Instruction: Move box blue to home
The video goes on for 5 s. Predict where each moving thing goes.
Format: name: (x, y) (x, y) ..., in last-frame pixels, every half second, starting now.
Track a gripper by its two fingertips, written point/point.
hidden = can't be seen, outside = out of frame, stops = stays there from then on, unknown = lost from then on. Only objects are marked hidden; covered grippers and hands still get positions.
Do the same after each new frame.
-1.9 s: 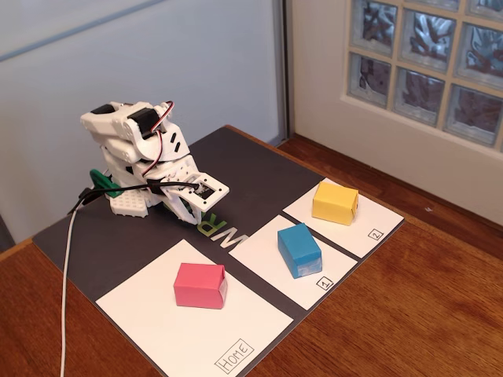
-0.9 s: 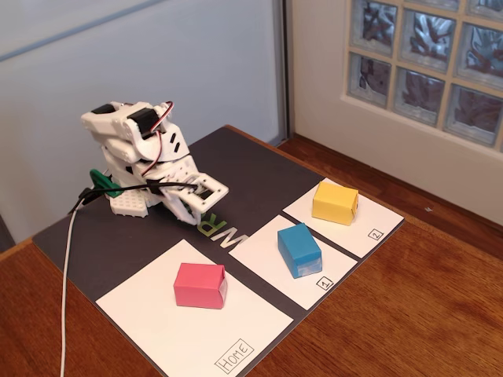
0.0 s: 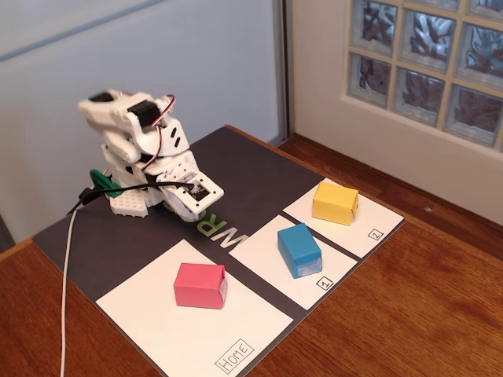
blue box: (299, 250) (299, 250) (299, 250) (299, 250) (299, 250) (299, 250) (299, 250) (301, 250) (305, 250) (309, 250) (315, 242)
gripper: (192, 220)/(192, 220) (219, 200)/(219, 200) (263, 192)/(263, 192) (295, 203)/(295, 203) (299, 215)/(284, 219) (307, 226)/(266, 240) (316, 236)/(277, 248) (317, 248)/(280, 258) (320, 251)/(285, 261) (321, 252)/(298, 259) (325, 246)/(302, 256)

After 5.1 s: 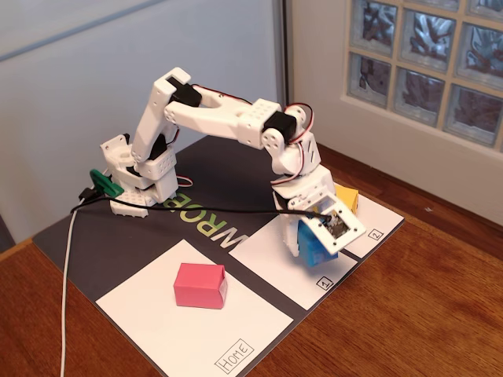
blue box: (316, 240) (296, 232) (240, 242) (181, 255) (146, 260) (131, 268) (137, 287) (142, 302) (139, 305) stops
gripper: (327, 241)/(304, 253) (305, 234)/(282, 249) (249, 246)/(226, 261) (185, 263)/(161, 278) (153, 259)/(129, 272) (146, 269)/(119, 273) (154, 299)/(127, 302) (160, 306)/(133, 310) (154, 310)/(126, 315) (157, 309)/(122, 316) (161, 308)/(109, 321)

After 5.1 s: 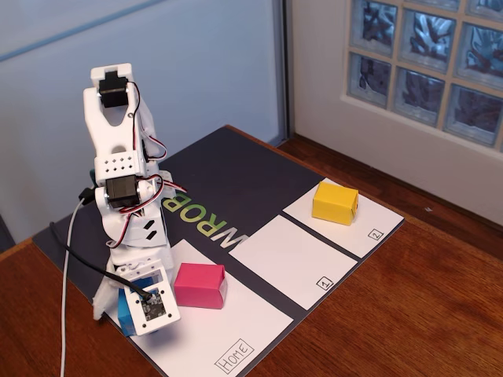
gripper: (161, 308)/(104, 323) (158, 307)/(94, 325) (151, 303)/(85, 320) (146, 285)/(82, 300) (168, 245)/(143, 252) (195, 212)/(195, 212) (205, 186)/(205, 186) (191, 209)/(191, 209) (191, 222)/(191, 222) stops

